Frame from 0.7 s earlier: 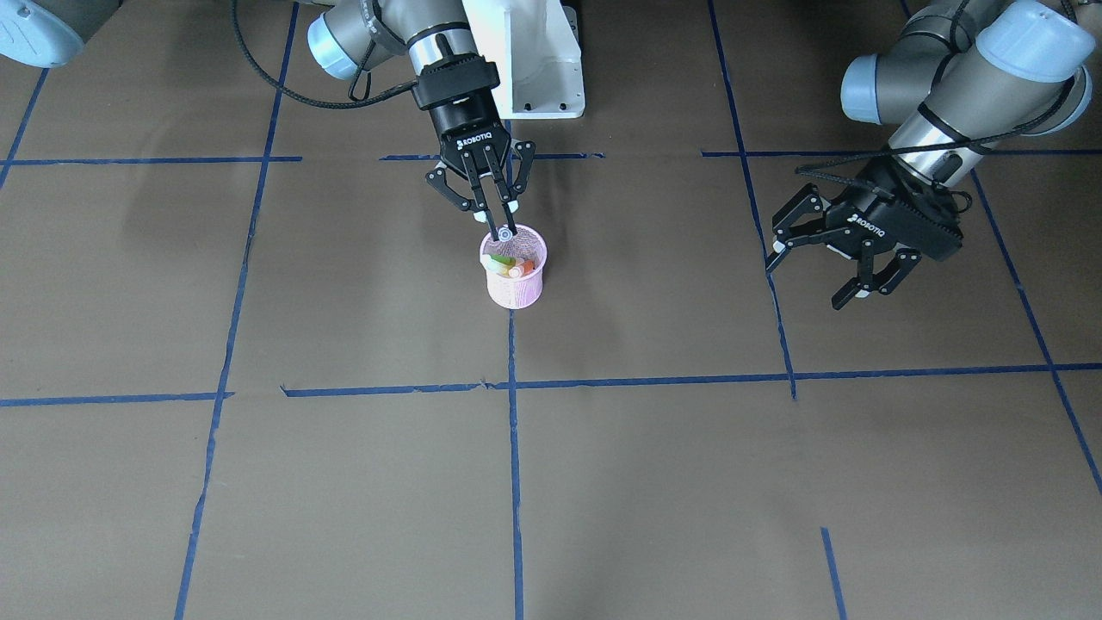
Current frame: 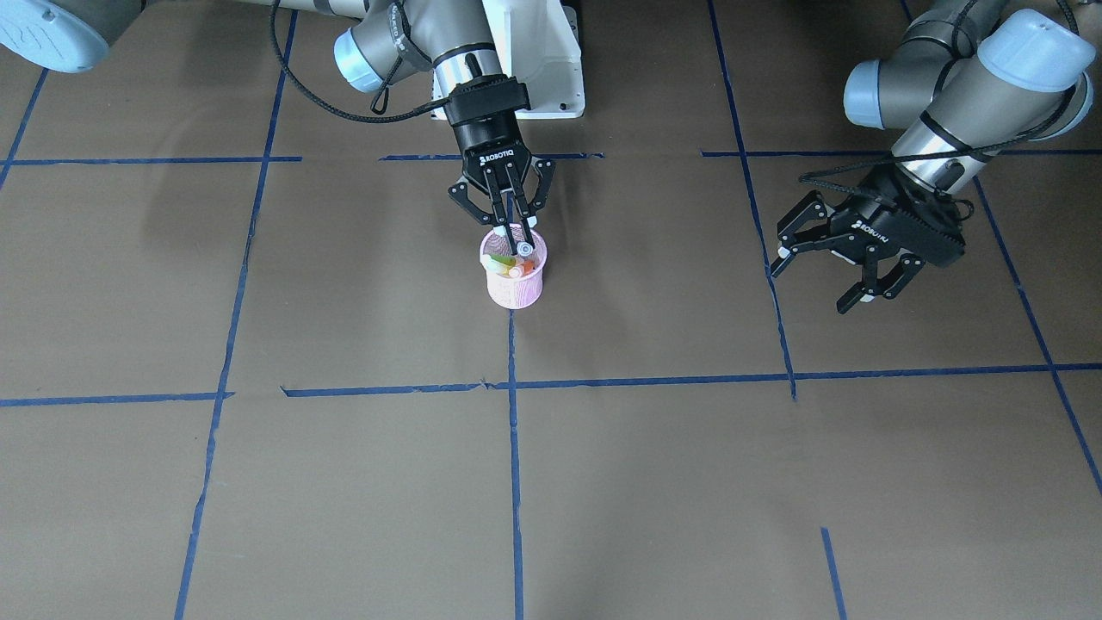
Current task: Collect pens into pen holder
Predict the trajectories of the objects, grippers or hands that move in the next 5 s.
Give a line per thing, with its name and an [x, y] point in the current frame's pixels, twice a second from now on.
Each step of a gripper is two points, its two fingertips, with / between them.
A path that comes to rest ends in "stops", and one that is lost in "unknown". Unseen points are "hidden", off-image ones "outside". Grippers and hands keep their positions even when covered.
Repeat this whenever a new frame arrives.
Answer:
robot's left gripper: [837, 307]/[776, 274] [838, 308]/[777, 275] [866, 317]/[802, 284] [968, 322]/[898, 294] outside/[1045, 288] outside outside outside stops
robot's right gripper: [536, 249]/[518, 254] [564, 218]/[500, 242] [531, 202]/[463, 240] [359, 248]/[283, 285] [115, 294]/[24, 324] outside outside outside outside outside outside

